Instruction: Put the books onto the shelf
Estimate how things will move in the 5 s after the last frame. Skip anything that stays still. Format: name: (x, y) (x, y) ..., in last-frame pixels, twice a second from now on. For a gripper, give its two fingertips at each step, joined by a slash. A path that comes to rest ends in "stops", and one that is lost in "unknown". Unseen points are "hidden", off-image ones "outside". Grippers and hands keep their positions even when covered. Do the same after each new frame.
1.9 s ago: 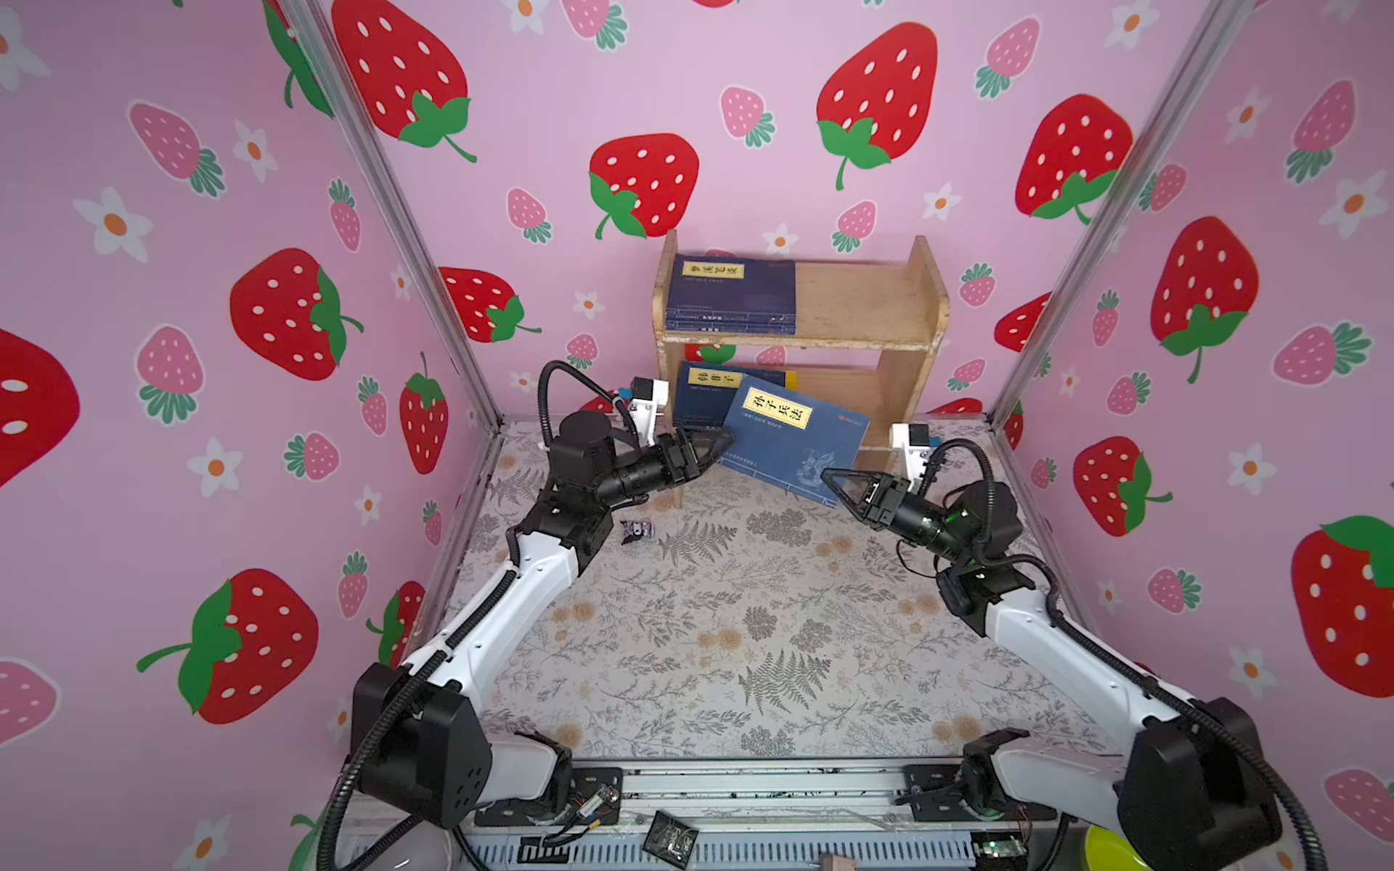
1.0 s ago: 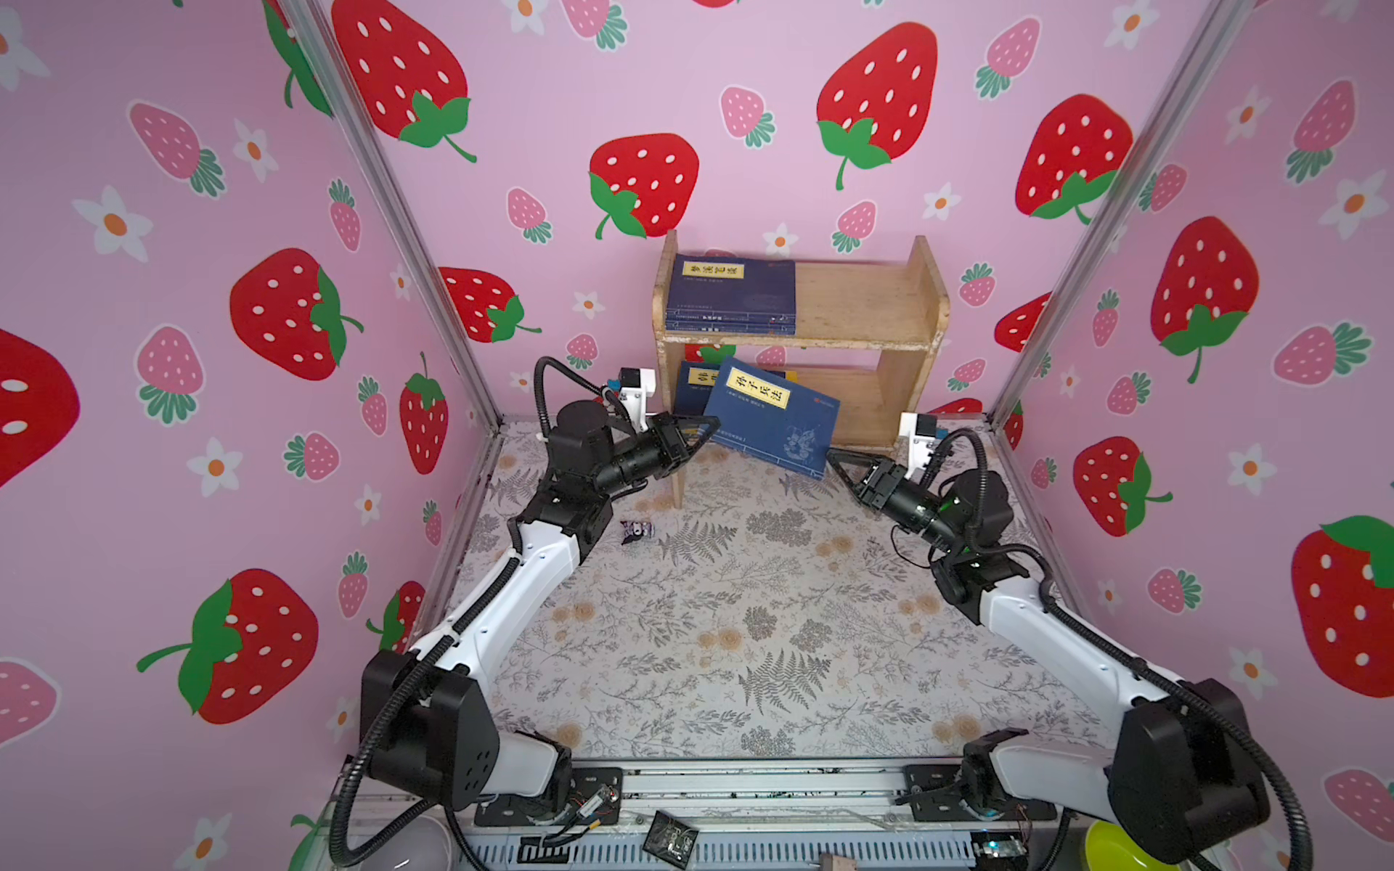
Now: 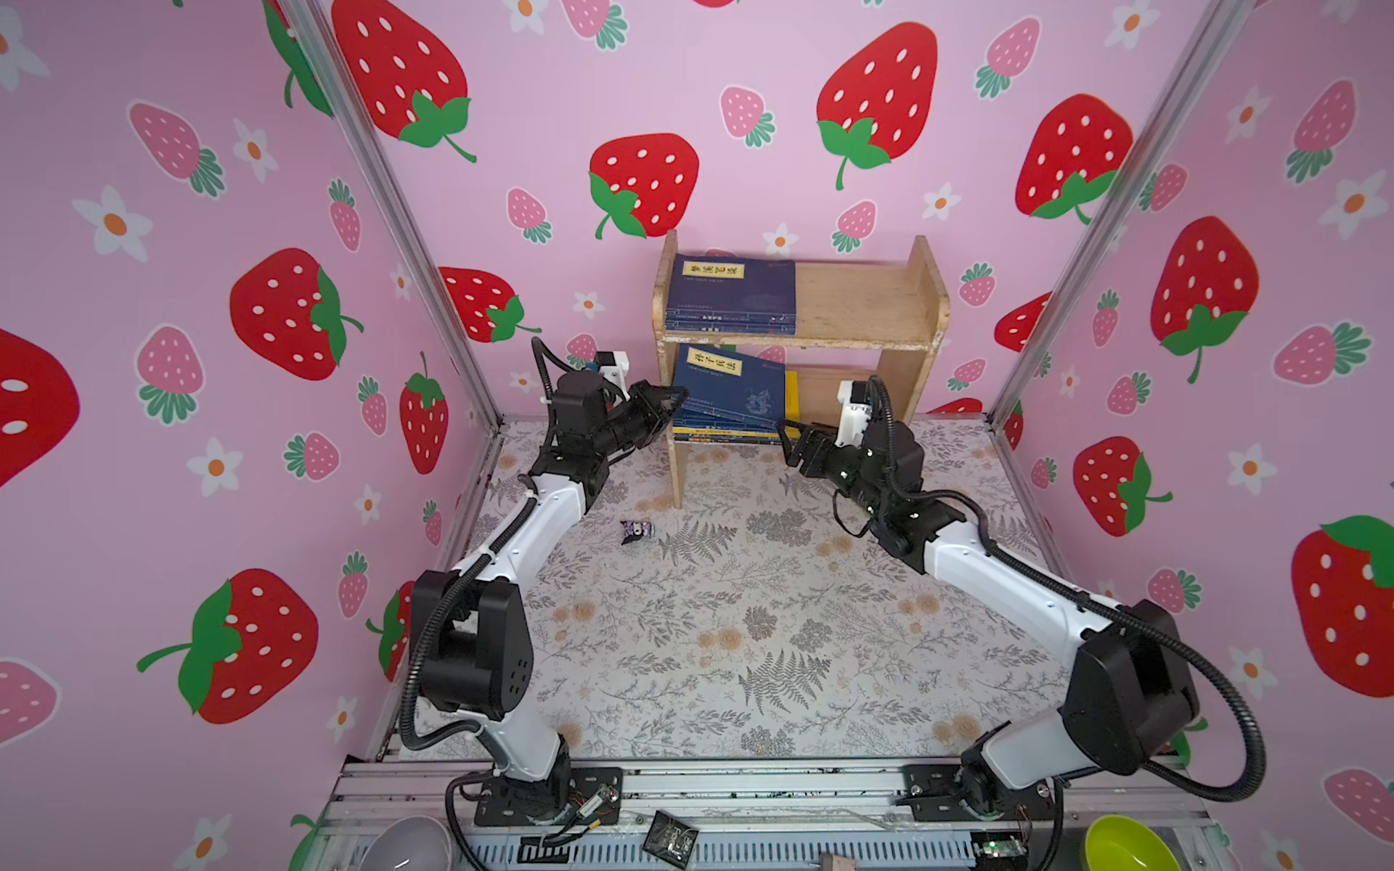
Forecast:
robot's left gripper: (684, 394)/(686, 391) (686, 396)/(688, 393) (689, 401)/(691, 399) (679, 409)/(684, 400) (636, 411)/(645, 397) (659, 427)/(674, 422) stops
robot's right gripper: (780, 418)/(808, 424) (769, 406)/(791, 411) (766, 409)/(785, 414) (765, 409)/(783, 413) (765, 408)/(783, 413) (753, 407)/(788, 409) (751, 421)/(791, 408) (755, 438)/(787, 425) (758, 433)/(786, 422) (762, 427)/(784, 419) (766, 424)/(784, 418)

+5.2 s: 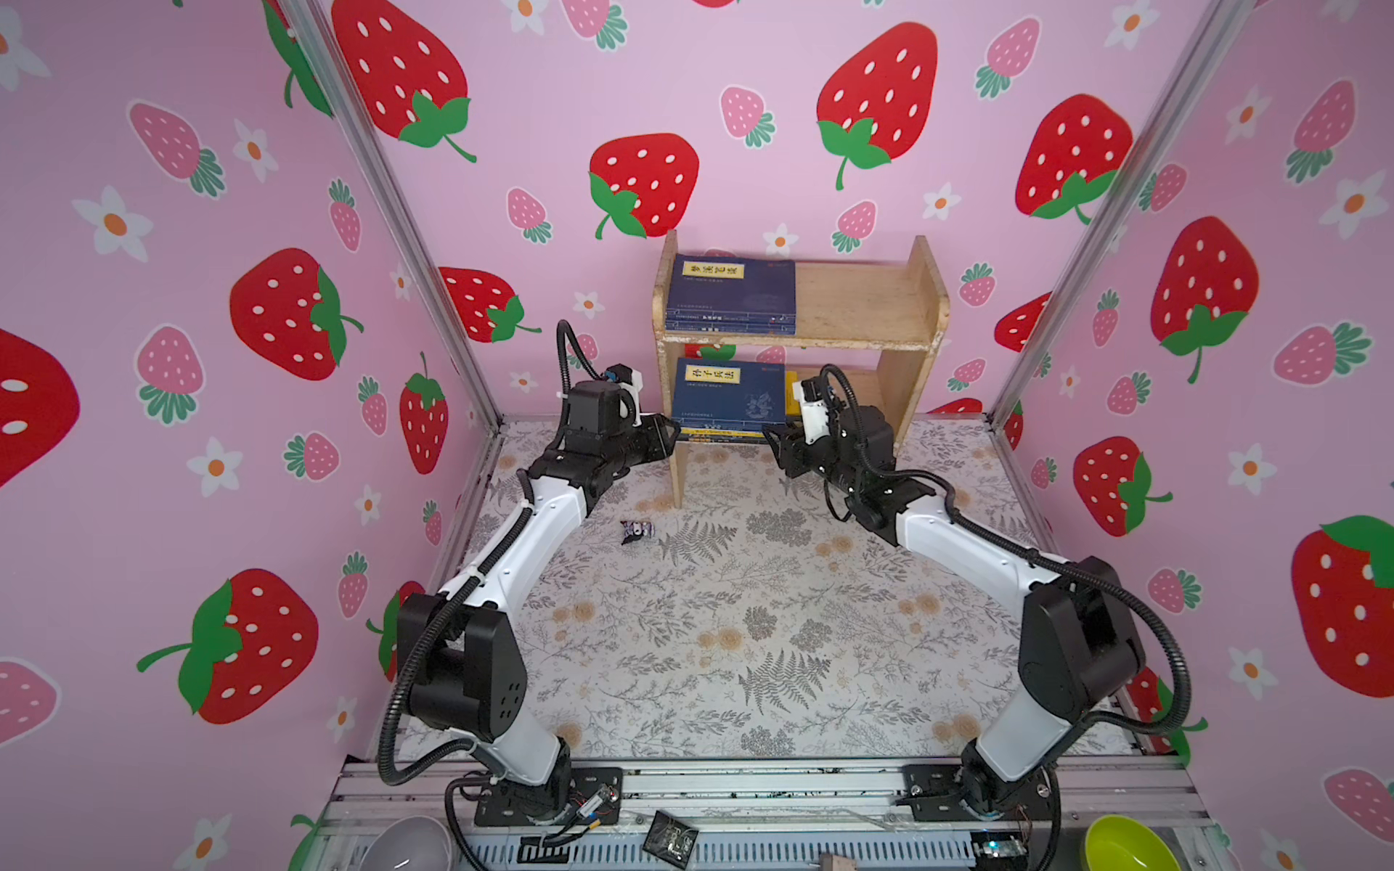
robot's left gripper: (665, 431)/(681, 427) (631, 453)/(669, 447) (554, 530)/(609, 517) (543, 538)/(596, 525) (532, 550)/(584, 536) (542, 547)/(593, 537) (541, 545)/(592, 534) (548, 542)/(597, 534) (562, 540)/(608, 537) (548, 540)/(598, 533) (549, 540)/(599, 533)
robot's right gripper: (765, 424)/(785, 417) (793, 440)/(842, 427) (914, 511)/(976, 523) (954, 532)/(1014, 556) (964, 536)/(1022, 561) (960, 528)/(1018, 549) (961, 517)/(1019, 538) (940, 525)/(997, 537) (923, 519)/(978, 526) stops

